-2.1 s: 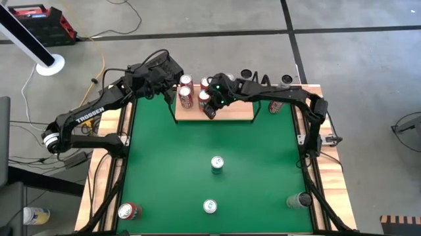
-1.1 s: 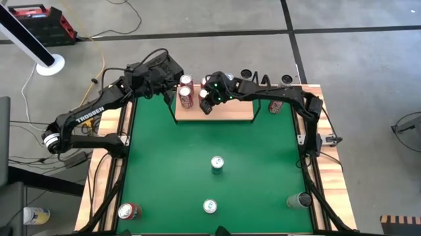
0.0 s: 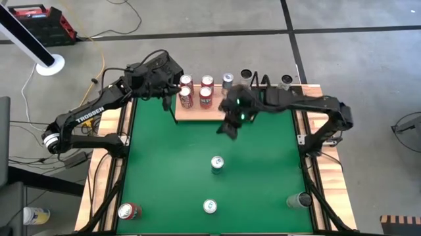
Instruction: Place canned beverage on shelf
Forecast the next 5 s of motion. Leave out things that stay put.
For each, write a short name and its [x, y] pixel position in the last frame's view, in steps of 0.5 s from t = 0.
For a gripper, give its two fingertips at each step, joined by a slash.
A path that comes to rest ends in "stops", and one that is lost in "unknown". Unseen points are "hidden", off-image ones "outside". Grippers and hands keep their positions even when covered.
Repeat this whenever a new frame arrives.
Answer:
slim silver and blue can: [217, 165] [217, 165] [217, 165] [217, 165] [217, 165] hidden [222, 114] [227, 98] stops
robot's left gripper: [182, 89]/[182, 89] [183, 95]/[183, 95] [182, 99]/[182, 99] [182, 100]/[182, 100] [182, 100]/[182, 100] [182, 100]/[182, 100] [183, 99]/[183, 99] [183, 92]/[183, 92] [181, 88]/[181, 88] stops
robot's right gripper: [216, 134]/[217, 133] [215, 162]/[217, 154] [214, 170]/[218, 154] [213, 168]/[216, 152] [214, 170]/[218, 155] [217, 160]/[219, 149] [219, 126]/[221, 116] [228, 99]/[230, 90] stops

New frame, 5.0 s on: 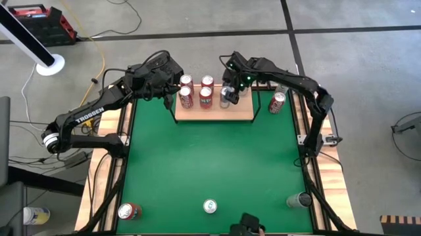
robot's left gripper: [181, 88]/[181, 88] [181, 90]/[181, 90] [193, 88]/[193, 88] [218, 88]/[218, 88] [219, 89]/[219, 89] [221, 94]/[221, 94] [222, 92]/[222, 92] [223, 91]/[223, 91] [223, 89]/[223, 89] [222, 86]/[222, 86] [221, 83]/[221, 83]
robot's right gripper: [225, 98]/[230, 87] [231, 107]/[234, 97] [225, 103]/[230, 95] [236, 91]/[236, 91] [234, 88]/[234, 88] [234, 88]/[234, 88] [233, 90]/[233, 90] [232, 91]/[232, 91] [232, 92]/[232, 92] [233, 92]/[233, 92] [233, 97]/[233, 97]

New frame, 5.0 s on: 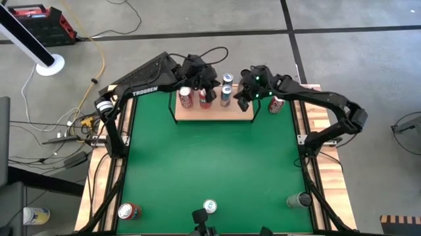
robot's left gripper: [221, 83]/[221, 83] [220, 90]/[220, 90] [222, 91]/[222, 91] [222, 96]/[222, 96] [224, 96]/[224, 96] [225, 94]/[225, 94] [226, 94]/[226, 94] [226, 91]/[226, 91] [204, 80]/[204, 80] [181, 96]/[181, 96] [176, 98]/[176, 98]
robot's right gripper: [233, 97]/[233, 97] [232, 96]/[232, 96] [233, 94]/[233, 94] [234, 93]/[234, 93] [235, 92]/[235, 91] [235, 91]/[235, 91] [235, 91]/[235, 91] [237, 90]/[237, 90] [243, 88]/[243, 88] [238, 100]/[238, 100] [263, 79]/[263, 79]

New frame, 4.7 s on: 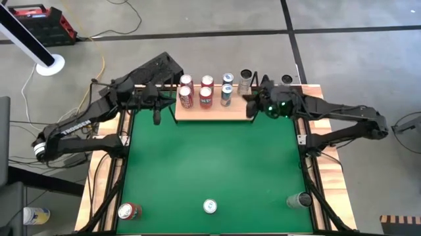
robot's left gripper: [177, 100]/[177, 100] [175, 96]/[175, 96] [174, 86]/[174, 86] stops
robot's right gripper: [242, 96]/[242, 96] [273, 72]/[273, 72] [284, 68]/[285, 68] [290, 67]/[291, 67] [281, 70]/[291, 70] [276, 82]/[288, 80] [283, 73]/[296, 74] [281, 73]/[296, 75] [281, 77]/[295, 80] [280, 77]/[294, 81] [276, 82]/[289, 85]

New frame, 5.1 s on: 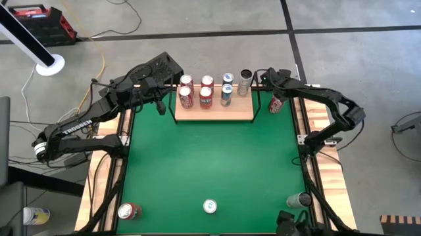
gray can with black top: hidden hidden hidden [250, 73] [241, 92] stops
robot's right gripper: [277, 81]/[289, 84] [279, 79]/[289, 81] [278, 58]/[290, 59] [245, 71]/[257, 68] [238, 90]/[249, 86] [239, 94]/[249, 89] [239, 92]/[250, 88] [238, 93]/[248, 89] [238, 93]/[251, 88] [239, 90]/[252, 85] [240, 89]/[253, 84]

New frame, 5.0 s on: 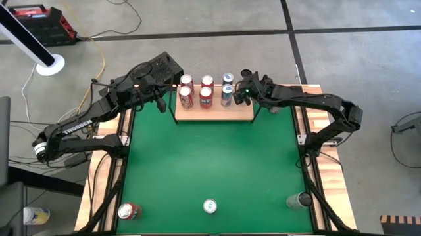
maroon soda can: [277, 103] [277, 103] [277, 103] [277, 103] [277, 103] [277, 103] [277, 103] [269, 86] [257, 74] [227, 85] [198, 95]
robot's left gripper: [172, 85]/[172, 85] [172, 85]/[172, 85] [172, 87]/[172, 87] [177, 90]/[177, 90] [178, 89]/[178, 89] [178, 89]/[178, 89] [178, 88]/[178, 88] [178, 88]/[178, 88] [178, 89]/[178, 89] [178, 91]/[178, 91] [173, 94]/[173, 94]
robot's right gripper: [240, 89]/[253, 84] [239, 88]/[252, 82] [246, 88]/[260, 81] [274, 86]/[289, 87] [273, 92]/[286, 94] [273, 97]/[286, 99] [273, 99]/[284, 100] [273, 88]/[284, 88] [251, 67]/[264, 64] [201, 90]/[210, 81] [186, 106]/[194, 98]

